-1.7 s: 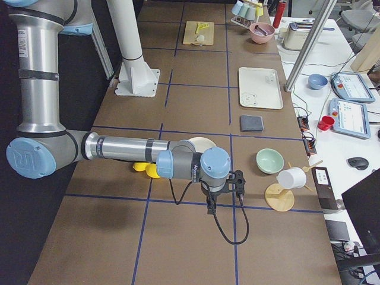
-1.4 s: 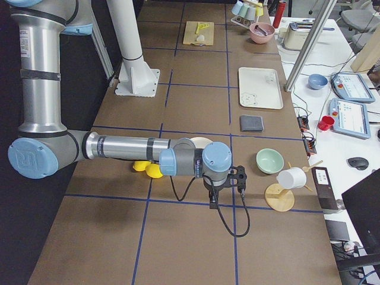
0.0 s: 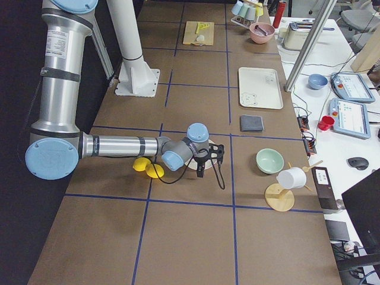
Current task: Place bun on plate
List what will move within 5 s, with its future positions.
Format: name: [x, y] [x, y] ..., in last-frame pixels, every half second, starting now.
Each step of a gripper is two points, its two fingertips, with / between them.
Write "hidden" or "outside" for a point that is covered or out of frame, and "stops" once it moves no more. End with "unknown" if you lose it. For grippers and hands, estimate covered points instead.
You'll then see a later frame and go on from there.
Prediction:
round cream plate: [200, 154] [200, 154] [200, 154] [200, 150] [201, 143] [202, 135] [203, 121] [207, 97] [207, 83] [202, 82] [199, 82]
robot's right gripper: [204, 159]/[202, 175] [201, 161]/[199, 177] [197, 164]/[195, 178] [196, 167]/[195, 176] [196, 169]/[195, 170] [197, 157]/[197, 158] [204, 132]/[204, 133] [208, 105]/[207, 106] [198, 91]/[197, 92] [193, 88]/[193, 88] [193, 91]/[193, 92]

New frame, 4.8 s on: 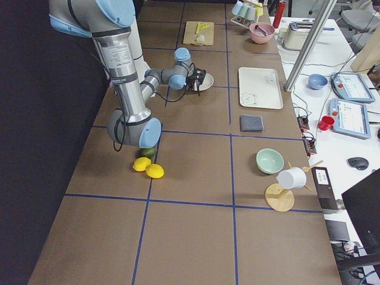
robot's left gripper: outside outside outside outside/[213, 5] [209, 13]/[209, 18] [202, 26]/[203, 32] [200, 31]/[201, 37] [201, 33]/[201, 39] [199, 35]/[199, 41] stops
robot's right gripper: [193, 90]/[193, 90] [193, 91]/[192, 92] [196, 85]/[192, 95] [205, 83]/[201, 95] [218, 88]/[217, 100] [225, 103]/[226, 117] [226, 114]/[229, 128] [227, 119]/[229, 133] stops

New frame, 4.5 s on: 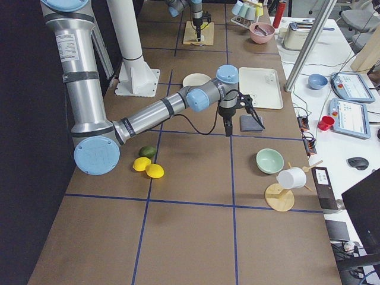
small white bun: [200, 39] [200, 39] [200, 39] [203, 37] [203, 45] [200, 59] [199, 69] [198, 77] [198, 82] stops
robot's left gripper: [199, 37]/[199, 41] [199, 38]/[199, 41] [199, 38]/[199, 40] [200, 36]/[200, 38] [204, 44]/[204, 46] [200, 59]/[200, 62] [194, 71]/[195, 74] [195, 80]/[195, 83] [196, 82]/[196, 85] [197, 76]/[197, 83] [206, 54]/[206, 62]
robot's right gripper: [226, 121]/[228, 136] [225, 121]/[228, 136] [225, 121]/[228, 135] [224, 122]/[226, 137] [224, 133]/[227, 150] [217, 156]/[220, 175] [214, 162]/[218, 182] [214, 163]/[218, 182] [214, 163]/[217, 182] [214, 163]/[217, 183] [213, 167]/[216, 186]

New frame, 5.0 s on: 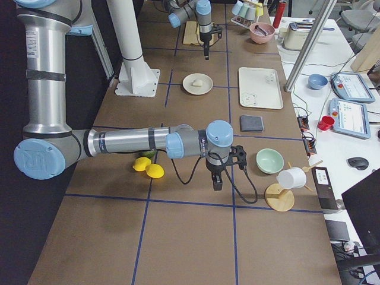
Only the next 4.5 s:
robot's left gripper: [207, 52]/[207, 60] [220, 26]/[218, 34] [224, 3]/[222, 10] outside outside stops
robot's right gripper: [213, 167]/[216, 187] [212, 173]/[217, 193] [210, 173]/[213, 194] [209, 174]/[213, 195] [209, 174]/[213, 195] [210, 174]/[213, 195] [209, 175]/[213, 195] [209, 175]/[212, 196] [209, 176]/[212, 197] [209, 178]/[212, 199]

